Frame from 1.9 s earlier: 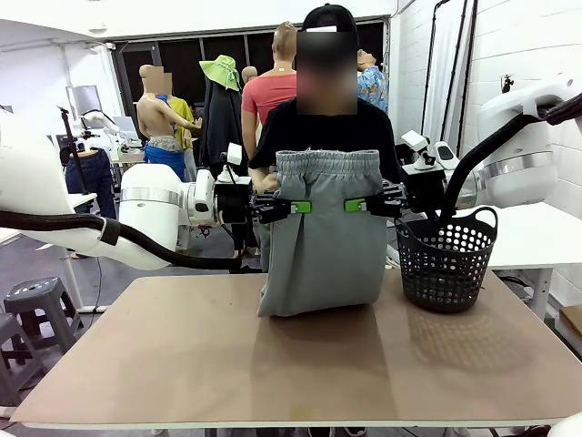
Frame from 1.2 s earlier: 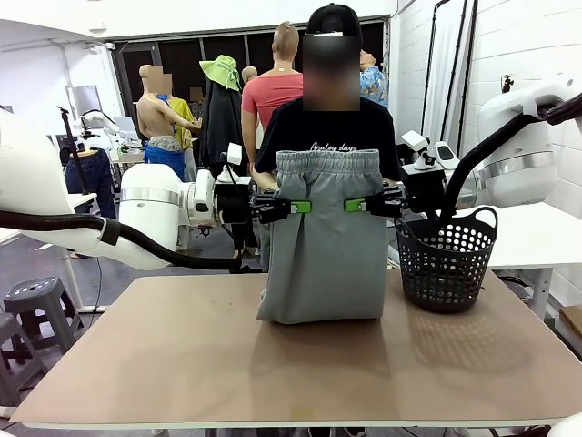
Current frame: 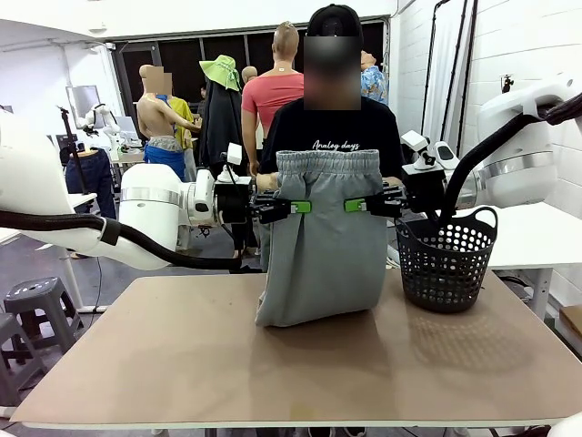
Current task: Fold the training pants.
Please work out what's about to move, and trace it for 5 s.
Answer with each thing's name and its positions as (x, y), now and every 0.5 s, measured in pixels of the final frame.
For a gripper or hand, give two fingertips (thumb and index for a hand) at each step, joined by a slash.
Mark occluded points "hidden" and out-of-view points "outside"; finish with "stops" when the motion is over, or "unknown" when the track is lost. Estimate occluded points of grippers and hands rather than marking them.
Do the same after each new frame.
hand on the left: (296, 175)/(304, 183) (295, 176)/(301, 185) (284, 172)/(289, 181) (276, 175)/(280, 184) (278, 172)/(279, 182) (288, 153)/(283, 162) (283, 143)/(282, 153) (280, 140)/(282, 150) (285, 141)/(290, 152) (285, 143)/(290, 155) (295, 149)/(303, 166)
hand on the right: (365, 177)/(359, 186) (365, 177)/(360, 186) outside outside outside (347, 150)/(355, 158) (355, 143)/(353, 153) (364, 137)/(363, 150) (357, 144)/(368, 157) (353, 145)/(360, 162) (354, 145)/(359, 162)

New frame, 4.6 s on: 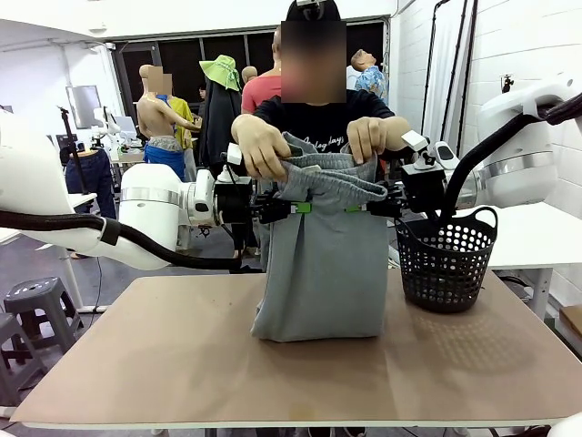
hand on the left: (285, 143)/(290, 156) (297, 151)/(306, 168) (304, 150)/(310, 166) (307, 129)/(327, 129) (315, 134)/(340, 121) (294, 135)/(312, 155) (288, 144)/(300, 166) (288, 147)/(300, 170) (288, 144)/(301, 167) stops
hand on the right: (353, 145)/(358, 163) (354, 145)/(359, 162) (330, 135)/(344, 144) (329, 152)/(331, 170) (328, 157)/(326, 180) (325, 149)/(325, 176) (329, 150)/(327, 173) (347, 133)/(345, 146) (382, 155)/(392, 166) (389, 243)/(396, 258) (388, 246)/(393, 259)

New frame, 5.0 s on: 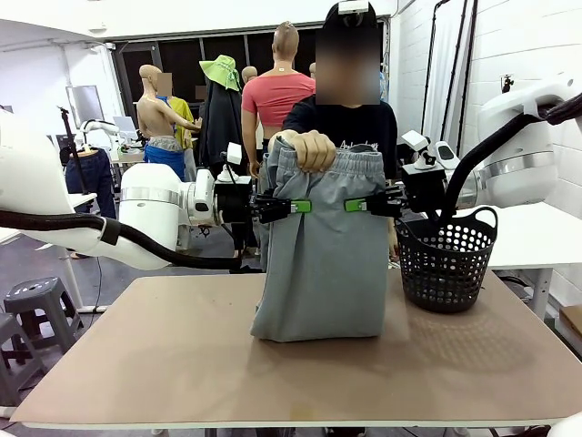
robot's left gripper: (308, 205)/(308, 204) (308, 205)/(308, 204) (305, 206)/(305, 201) (298, 206)/(297, 193) (295, 206)/(293, 190) (288, 205)/(285, 188) (281, 203)/(275, 186) (282, 203)/(272, 186) (277, 197)/(264, 178) (286, 199)/(276, 180) (285, 200)/(280, 180)
robot's right gripper: (340, 205)/(340, 206) (340, 205)/(340, 206) (340, 202)/(342, 208) (344, 198)/(349, 211) (346, 197)/(352, 211) (356, 192)/(359, 206) (369, 191)/(370, 205) (377, 186)/(376, 201) (375, 185)/(374, 198) (374, 182)/(373, 196) (369, 182)/(371, 194)

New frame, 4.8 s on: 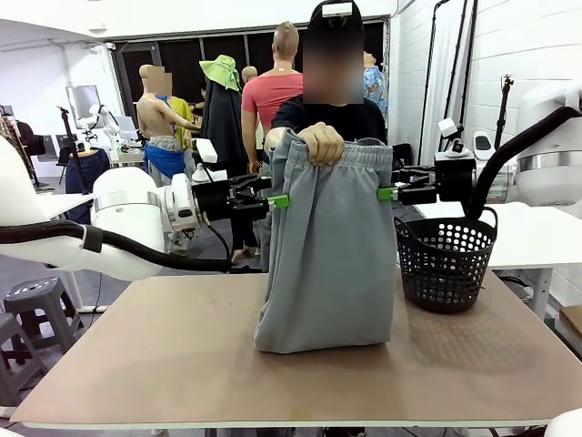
robot's left gripper: (286, 200)/(278, 180) (284, 202)/(281, 181) (287, 204)/(286, 183) (291, 204)/(291, 187) (297, 211)/(296, 193) (305, 209)/(303, 191) (318, 213)/(314, 196) (328, 202)/(323, 188) (325, 203)/(322, 194) (323, 197)/(322, 194) (320, 200)/(320, 198)
robot's right gripper: (374, 180)/(372, 193) (370, 185)/(379, 194) (364, 183)/(374, 192) (360, 192)/(373, 201) (353, 200)/(365, 210) (346, 201)/(355, 211) (342, 200)/(349, 210) (344, 199)/(348, 208) (345, 196)/(347, 199) (345, 201)/(345, 202) (344, 205)/(345, 206)

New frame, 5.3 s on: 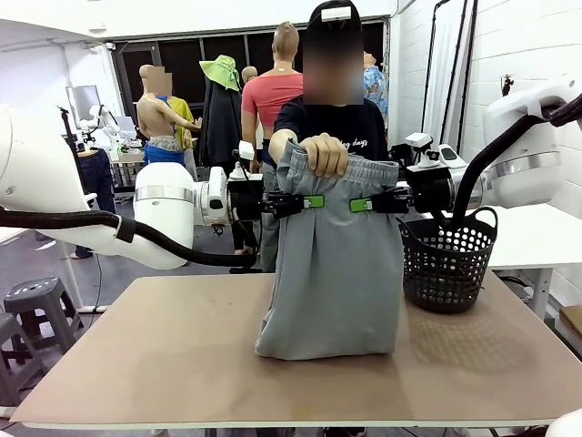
grey training pants: (336, 254) (336, 254) (336, 254) (336, 254) (336, 254) (336, 254) (336, 254) (336, 254) (331, 259) (326, 262) (323, 258)
black perforated basket: (446, 261) (446, 261) (446, 261) (446, 261) (446, 261) (446, 261) (446, 261) (446, 261) (446, 261) (442, 243) (441, 213)
hand on the left: (299, 146)/(312, 169) (299, 146)/(315, 158) (294, 137)/(311, 148) (319, 167)/(333, 179) (289, 266)/(286, 282) (291, 263)/(289, 280) (293, 262)/(292, 279) outside (405, 227)/(406, 252) (409, 215)/(414, 236) (425, 195)/(434, 208)
hand on the right: outside outside outside outside outside outside outside (424, 211)/(436, 217) (451, 219)/(463, 218) outside outside
robot's left gripper: (320, 200)/(320, 199) (320, 200)/(320, 199) (320, 200)/(320, 199) (320, 200)/(320, 199) (320, 200)/(320, 199) (320, 200)/(320, 199) (320, 200)/(320, 199) (320, 200)/(320, 199) (314, 202)/(314, 201) (305, 208)/(305, 206) (306, 195)/(306, 193)
robot's right gripper: (345, 205)/(345, 206) (345, 205)/(345, 206) (345, 205)/(345, 206) (345, 205)/(345, 206) (345, 205)/(345, 206) (345, 205)/(345, 206) (345, 205)/(345, 206) (345, 205)/(345, 206) (341, 205)/(342, 206) (329, 212)/(329, 213) (325, 197)/(325, 198)

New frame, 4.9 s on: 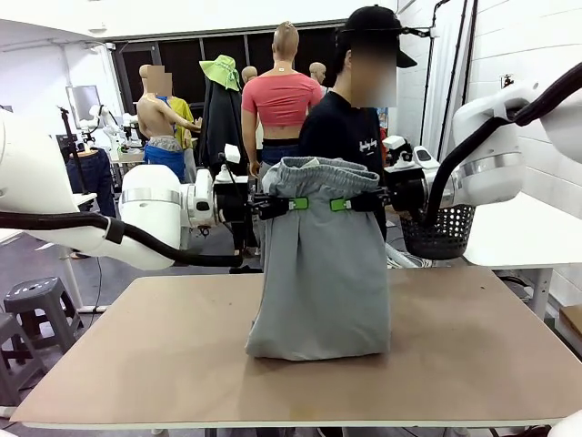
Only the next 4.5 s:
grey training pants: (324, 262) (322, 241) (322, 225) (319, 215) (317, 205) (314, 208) (310, 227) (310, 239) (310, 250) (310, 259)
black perforated basket: (437, 218) (456, 194) (474, 199) stops
hand on the left: (415, 199)/(424, 214) (468, 177)/(476, 187) (491, 179)/(497, 190) (455, 212)/(460, 222) (419, 244)/(423, 253) (398, 262)/(401, 272) (399, 259)/(402, 270) outside outside outside
hand on the right: outside (440, 173)/(453, 175) (454, 171)/(465, 174) outside outside outside outside outside outside outside
robot's left gripper: (305, 201)/(304, 199) (312, 170)/(311, 169) (310, 162)/(310, 161) (310, 163)/(310, 162) (309, 148)/(309, 146) (310, 145)/(310, 144) (302, 172)/(302, 171) (295, 190)/(295, 189) (294, 227)/(294, 226) (293, 227)/(294, 227)
robot's right gripper: (325, 203)/(326, 204) (324, 172)/(324, 173) (323, 165)/(324, 166) (325, 165)/(325, 165) (320, 149)/(321, 150) (316, 148)/(316, 149) (315, 184)/(315, 185) (310, 203)/(310, 203) (319, 236)/(319, 236) (318, 235)/(318, 235)

